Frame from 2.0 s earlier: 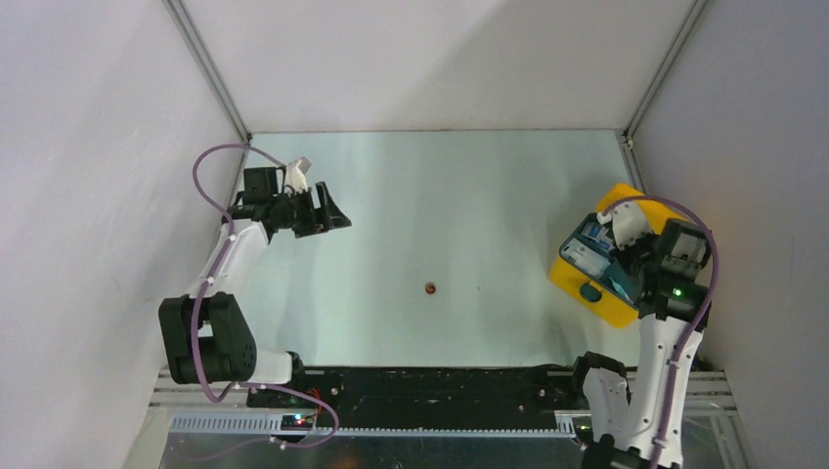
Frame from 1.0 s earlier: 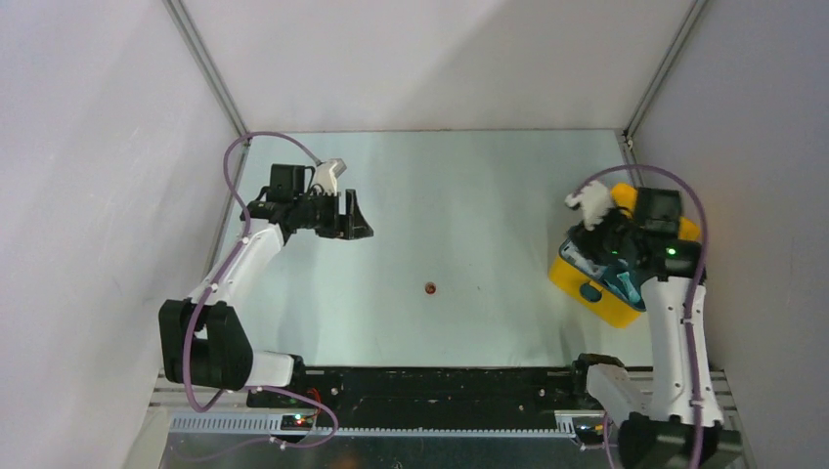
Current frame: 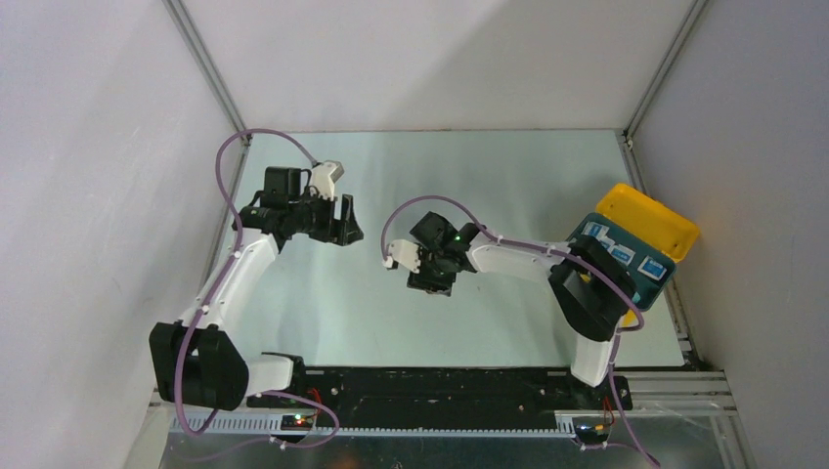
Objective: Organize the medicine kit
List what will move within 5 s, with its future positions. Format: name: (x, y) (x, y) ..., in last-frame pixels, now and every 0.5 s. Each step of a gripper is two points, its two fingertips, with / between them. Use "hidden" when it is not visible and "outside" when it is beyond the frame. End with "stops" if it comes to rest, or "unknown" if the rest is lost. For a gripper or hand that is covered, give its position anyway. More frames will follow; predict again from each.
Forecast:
small round red tin: (430, 288) hidden hidden hidden (457, 267) hidden hidden hidden hidden hidden hidden
robot's right gripper: (435, 291)/(438, 271) (427, 289)/(429, 272) (427, 294)/(428, 279) (430, 290)/(431, 283) (458, 254)/(460, 248) (470, 268)/(477, 253) (460, 264)/(466, 250) (460, 265)/(464, 254) (463, 267)/(467, 259) (460, 264)/(464, 257) (469, 255)/(473, 249)

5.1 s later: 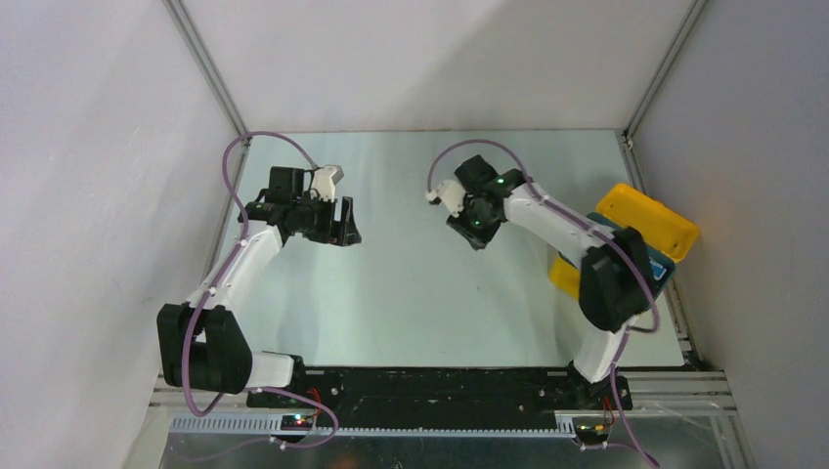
small round red tin: hidden hidden hidden (615, 281) (598, 270) (564, 249) (535, 227) (535, 227) (534, 226) (532, 224) (521, 220)
yellow medicine box with hinged lid: (622, 255) (622, 255) (622, 255) (622, 255) (608, 247) (585, 233) (573, 219) (573, 219) (573, 217) (572, 212) (557, 200)
robot's left gripper: (336, 234)/(360, 239) (338, 231)/(361, 236) (342, 230)/(365, 234) (357, 218)/(379, 222) (371, 219)/(392, 224) (371, 221)/(391, 226) (372, 222)/(393, 226) (424, 223)/(442, 223) (425, 231)/(443, 229) (427, 236)/(444, 233) (427, 239)/(444, 236)
robot's right gripper: (476, 246)/(480, 239) (567, 235)/(575, 230) (622, 280)/(632, 279) (641, 276)/(670, 283) (637, 271)/(656, 288) (581, 256)/(598, 268) (567, 243)/(594, 249) (617, 237)/(636, 258) (625, 227)/(638, 251) (629, 209)/(635, 227) (607, 197)/(620, 197)

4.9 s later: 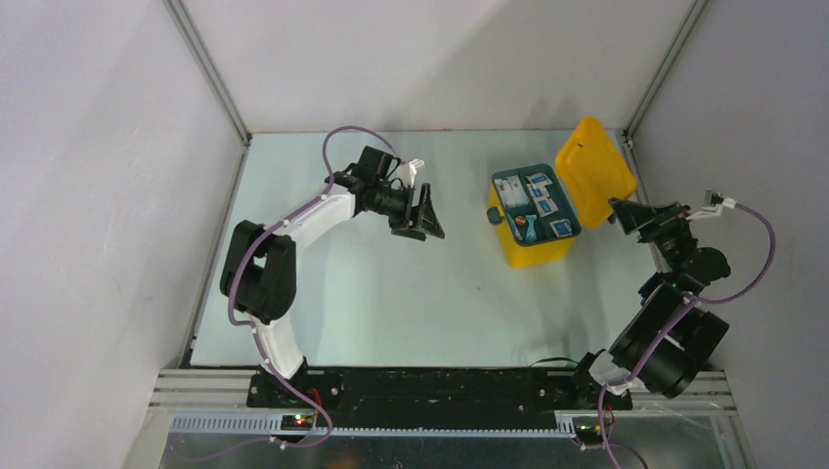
yellow medicine box with hinged lid: (560, 198) (533, 214) (532, 214) (525, 215) (516, 216) (507, 219) stops
robot's left gripper: (427, 238)/(444, 235) (427, 243)/(444, 240) (448, 219)/(462, 213) (475, 210)/(484, 195) (480, 229)/(487, 214) (469, 231)/(475, 220) (467, 232)/(474, 221) (473, 230)/(479, 221) stops
robot's right gripper: (612, 197)/(624, 199) (553, 215)/(570, 202) (550, 171)/(572, 166) (547, 188)/(568, 189) (523, 192)/(543, 189) (509, 196)/(530, 191) stops

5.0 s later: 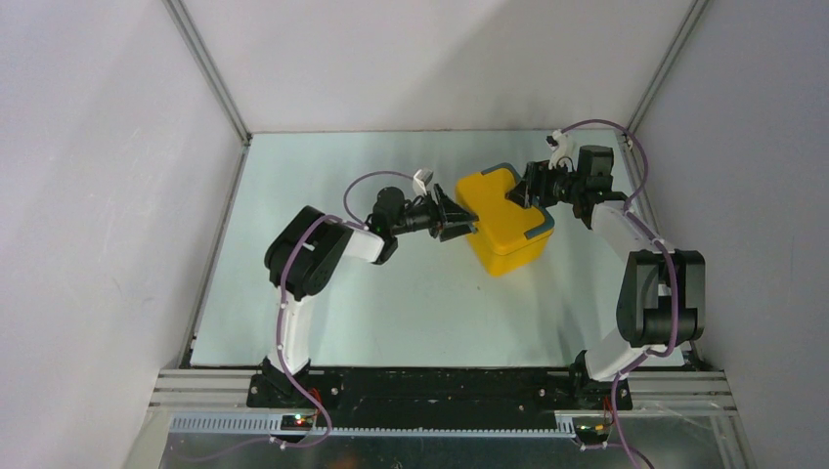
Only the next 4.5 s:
robot's left gripper: (474, 228)/(479, 217) (470, 227)/(474, 218) (472, 229)/(475, 222) (474, 227)/(476, 219) (475, 225)/(476, 219) (475, 230)/(476, 222) (466, 235)/(467, 221) (462, 223)/(462, 221) (469, 222)/(469, 222) (472, 228)/(472, 228)

